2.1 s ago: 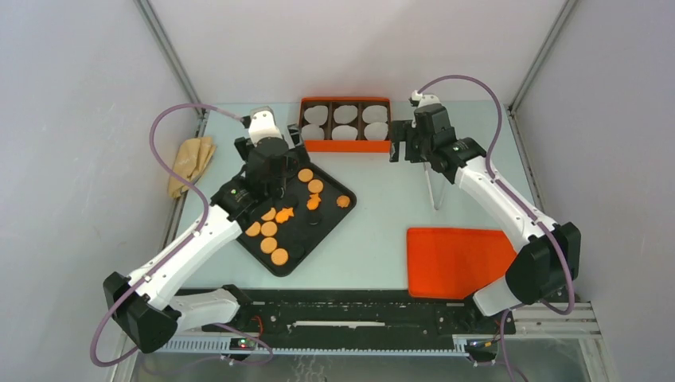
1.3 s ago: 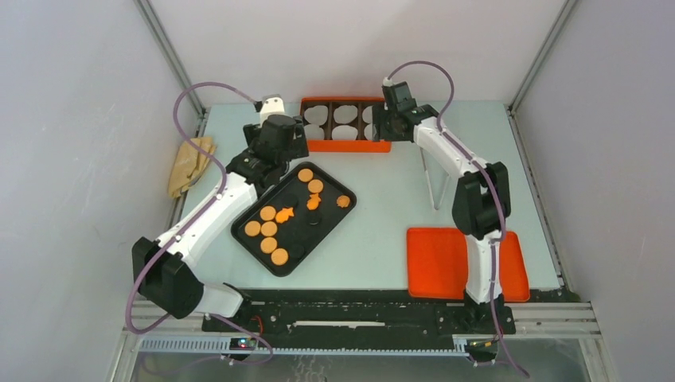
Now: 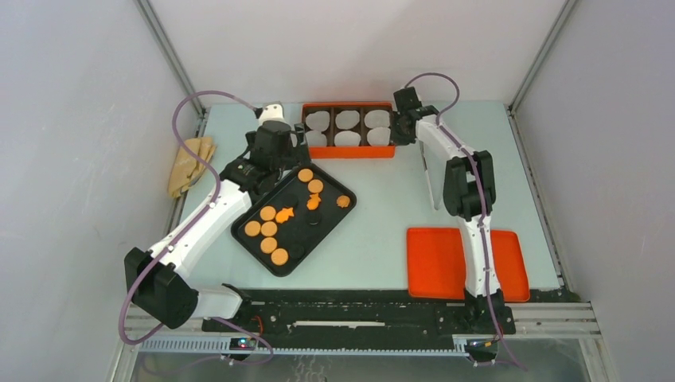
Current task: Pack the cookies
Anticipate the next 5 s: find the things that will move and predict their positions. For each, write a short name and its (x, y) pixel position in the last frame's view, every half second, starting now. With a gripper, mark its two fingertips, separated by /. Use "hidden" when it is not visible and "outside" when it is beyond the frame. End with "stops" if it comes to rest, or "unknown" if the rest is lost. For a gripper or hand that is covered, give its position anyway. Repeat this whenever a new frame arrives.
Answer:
orange box with white paper cups: (348, 131) (368, 152) (373, 164) (370, 181) (371, 189) (374, 192) (376, 196) (381, 183) (384, 177) (383, 181) (377, 199)
black cookie tray: (294, 218) (294, 218) (291, 222) (280, 234) (277, 238) (277, 238) (276, 237) (287, 212) (294, 193) stops
dark round cookie: (313, 219) (313, 219) (311, 221) (300, 233) (297, 237) (296, 235) (295, 234) (304, 206) (309, 186) stops
round orange cookie: (268, 213) (268, 213) (265, 217) (254, 229) (250, 232) (249, 232) (249, 231) (258, 214) (265, 197) stops
left gripper: (251, 132)/(299, 126) (257, 133)/(305, 127) (262, 135)/(309, 130) (272, 138)/(318, 135) (279, 152)/(316, 150) (286, 170)/(313, 169) (292, 188)/(309, 188) (288, 164)/(302, 163) (286, 146)/(299, 145) stops
right gripper: (391, 144)/(403, 145) (408, 176)/(420, 179) (410, 197)/(423, 201) (404, 220)/(417, 224) (407, 221)/(420, 225) (410, 217)/(425, 220) (414, 213)/(430, 216) (408, 212)/(424, 214) (395, 213)/(410, 215) (375, 218)/(389, 220) (354, 238)/(369, 239)

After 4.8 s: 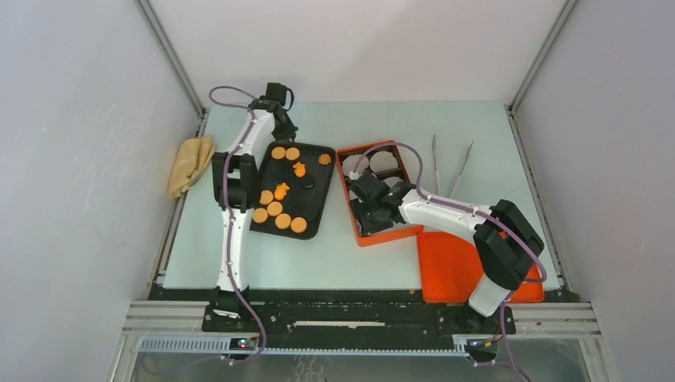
orange box with white paper cups: (380, 193) (370, 212) (369, 215) (369, 215) (369, 215) (369, 215) (369, 215) (368, 217) (361, 229) (354, 238) (354, 238)
black cookie tray: (292, 190) (292, 190) (292, 197) (287, 197) (285, 196) (285, 195) (289, 184) (290, 168) (291, 157) (292, 147) (292, 147)
dark round cookie: (307, 183) (307, 183) (306, 192) (305, 191) (305, 191) (305, 189) (306, 178) (307, 160) (304, 147) (301, 136) (301, 136)
round orange cookie: (266, 196) (266, 196) (262, 196) (259, 198) (258, 198) (259, 197) (261, 190) (266, 181) (271, 172) (276, 165) (276, 165)
left gripper: (280, 144)/(293, 142) (290, 142)/(305, 140) (309, 153)/(322, 151) (282, 184)/(294, 181) (265, 226)/(279, 220) (261, 264)/(279, 253) (272, 238)/(289, 228) (281, 219)/(296, 211) (294, 203)/(309, 197) (305, 190)/(320, 187) (302, 206)/(323, 202)
right gripper: (360, 232)/(374, 233) (342, 251)/(357, 252) (338, 251)/(353, 250) (345, 242)/(361, 239) (354, 238)/(371, 235) (363, 241)/(379, 236) (374, 243)/(390, 238) (373, 259)/(390, 254) (355, 267)/(371, 261) (346, 265)/(362, 259) (383, 237)/(400, 233)

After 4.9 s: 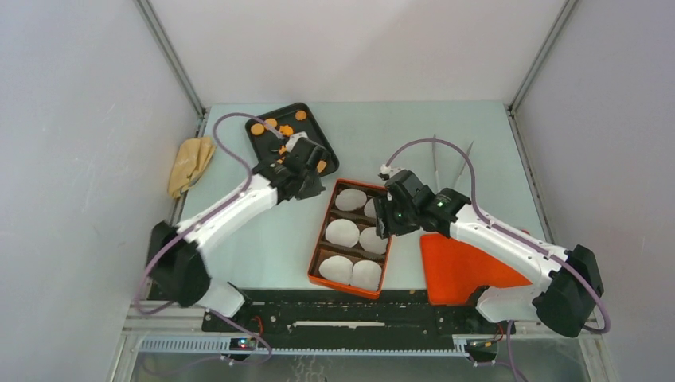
orange box with white paper cups: (354, 238) (354, 238) (345, 237) (339, 235) (334, 232) (331, 229) stops
left gripper: (299, 198)/(321, 193) (322, 259)/(342, 259) (301, 260)/(320, 259) (289, 251)/(307, 250) (280, 240)/(297, 238) (272, 227)/(290, 226) (271, 211)/(292, 209) (270, 151)/(287, 149) (268, 173)/(282, 167) (264, 193)/(277, 186) (267, 189)/(279, 184)
right gripper: (381, 237)/(398, 233) (396, 234)/(413, 232) (389, 255)/(406, 250) (382, 250)/(399, 245) (377, 238)/(393, 234) (372, 230)/(388, 226) (364, 217)/(382, 215) (368, 191)/(385, 189) stops

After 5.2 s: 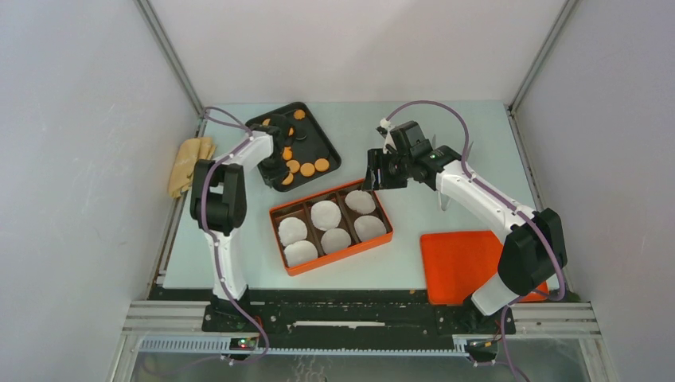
black cookie tray: (293, 146) (301, 140) (347, 142) (390, 147) stops
dark round cookie: (301, 134) (308, 129) (355, 132) (404, 142) stops
round orange cookie: (278, 165) (286, 158) (333, 159) (372, 160) stops
left gripper: (269, 187)/(282, 181) (279, 181)/(291, 175) (323, 179)/(335, 174) (344, 176)/(359, 173) (317, 168)/(338, 166) (307, 193)/(324, 191) (300, 208)/(314, 207) (304, 206)/(320, 205) (300, 199)/(320, 198) stops
right gripper: (367, 191)/(384, 189) (367, 192)/(384, 190) (379, 190)/(396, 190) (397, 186)/(413, 189) (399, 188)/(417, 192) (415, 190)/(435, 196) (427, 196)/(450, 203) (435, 202)/(459, 209) (439, 202)/(463, 210) (443, 193)/(467, 201) (445, 182)/(469, 189)

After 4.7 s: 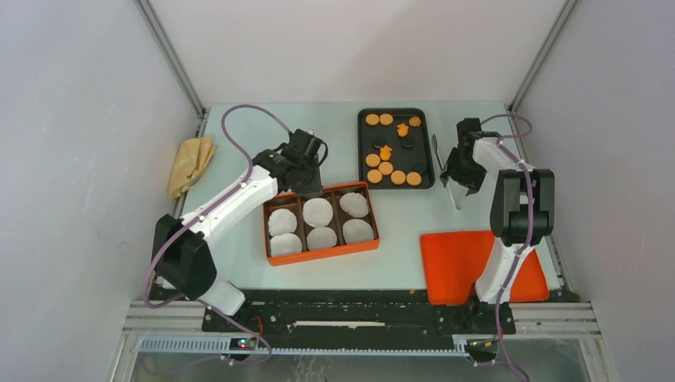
metal tongs: (455, 171) (458, 167) (460, 165) (459, 164) (456, 171) (439, 174) (424, 174) (418, 167) (413, 159) stops
left gripper: (298, 195)/(320, 193) (301, 197)/(322, 195) (304, 199)/(325, 197) (306, 201)/(328, 199) (307, 204)/(329, 201) (308, 184)/(332, 180) (306, 174)/(332, 169) (292, 175)/(316, 168) (286, 176)/(310, 169) (285, 177)/(309, 170) (278, 178)/(301, 169)
right gripper: (444, 185)/(468, 193) (445, 179)/(470, 185) (446, 177)/(470, 180) (448, 177)/(467, 180) (447, 185)/(463, 188) (430, 192)/(448, 191) (415, 195)/(434, 193) (411, 187)/(429, 186) (408, 176)/(425, 175) (407, 168)/(423, 167) (405, 167)/(420, 165)

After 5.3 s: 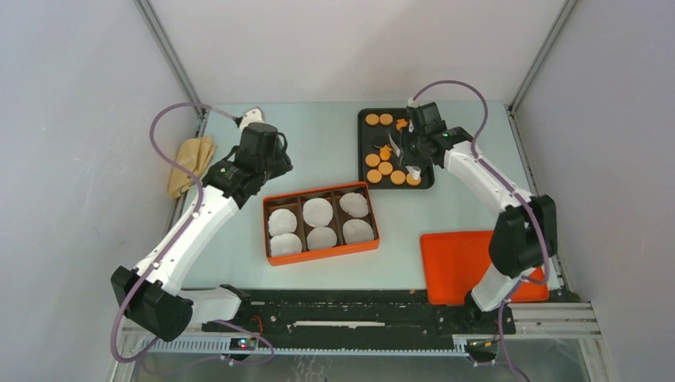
metal tongs: (406, 154) (383, 171) (326, 225) (310, 225) (308, 222) (340, 191) (376, 165) (391, 158) (398, 153) (399, 148) (408, 157)
dark round cookie: (398, 139) (363, 152) (296, 219) (283, 219) (285, 223) stops
round orange cookie: (372, 160) (372, 160) (372, 160) (372, 160) (372, 160) (372, 160) (371, 156) (371, 149) (378, 141) (378, 137) (388, 135)
left gripper: (269, 178)/(291, 168) (262, 183)/(284, 173) (243, 185)/(263, 172) (239, 187)/(260, 173) (240, 187)/(260, 174) (245, 183)/(265, 171) (249, 180)/(269, 168) stops
right gripper: (402, 166)/(417, 160) (384, 182)/(397, 174) (332, 237)/(339, 225) (316, 234)/(323, 223) (314, 232)/(321, 220) (344, 207)/(356, 196) (375, 181)/(391, 174) (386, 171)/(403, 167) (393, 165)/(410, 162) (394, 159)/(411, 156) (403, 168)/(420, 166)

